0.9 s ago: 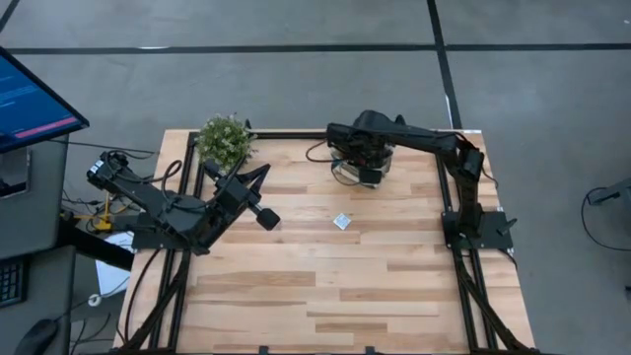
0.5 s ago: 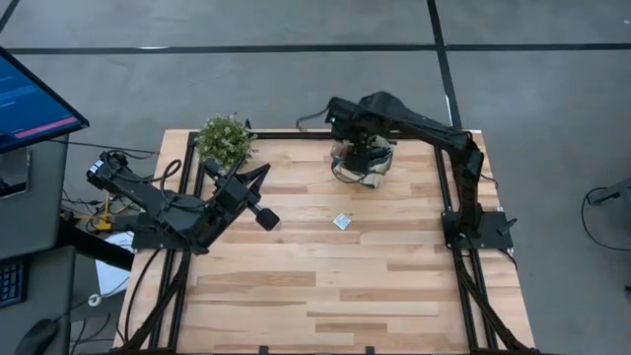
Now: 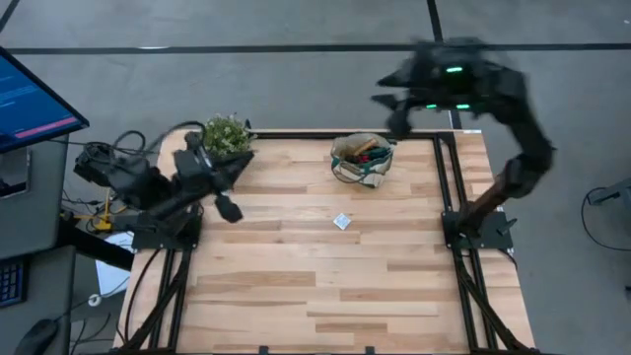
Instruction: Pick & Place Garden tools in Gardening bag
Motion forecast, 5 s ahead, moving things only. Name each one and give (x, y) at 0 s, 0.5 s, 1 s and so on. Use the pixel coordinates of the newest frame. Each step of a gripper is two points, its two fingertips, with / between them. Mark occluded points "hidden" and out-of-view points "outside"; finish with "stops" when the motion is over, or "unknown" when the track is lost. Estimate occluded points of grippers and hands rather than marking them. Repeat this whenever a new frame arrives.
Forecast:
left gripper: (254, 153)/(249, 151) (245, 165)/(243, 163) (242, 175)/(240, 173) (239, 186)/(237, 184) (236, 196)/(235, 194) (241, 203)/(241, 201) (246, 210)/(246, 208) stops
right gripper: (371, 98)/(377, 83) (451, 106)/(452, 104) (436, 127)/(437, 124) (422, 147)/(423, 145) (408, 168)/(409, 166) (403, 174)/(403, 172) (397, 179)/(397, 177) stops

